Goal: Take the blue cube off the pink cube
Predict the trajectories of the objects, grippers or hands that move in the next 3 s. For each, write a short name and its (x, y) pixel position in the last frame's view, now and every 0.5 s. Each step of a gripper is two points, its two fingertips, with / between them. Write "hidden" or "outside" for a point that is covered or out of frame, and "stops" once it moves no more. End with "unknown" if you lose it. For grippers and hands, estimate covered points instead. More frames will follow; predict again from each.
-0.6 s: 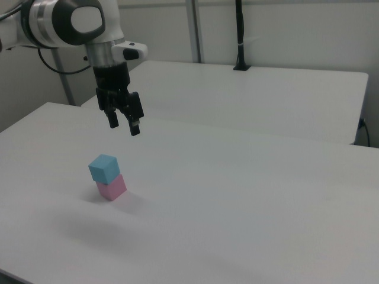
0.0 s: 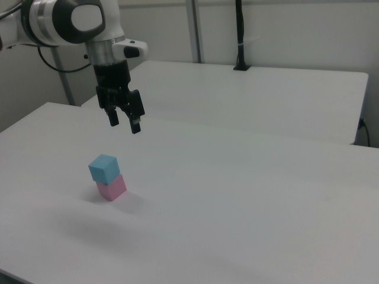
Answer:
blue cube: (104, 169) (104, 169) (104, 169) (104, 169) (117, 158) (134, 157) (150, 167)
black robot gripper: (115, 125)/(136, 132) (102, 136)/(124, 142) (90, 147)/(112, 152) (93, 160)/(114, 165) (108, 153)/(125, 159) (125, 152)/(141, 158) (141, 162)/(159, 168)

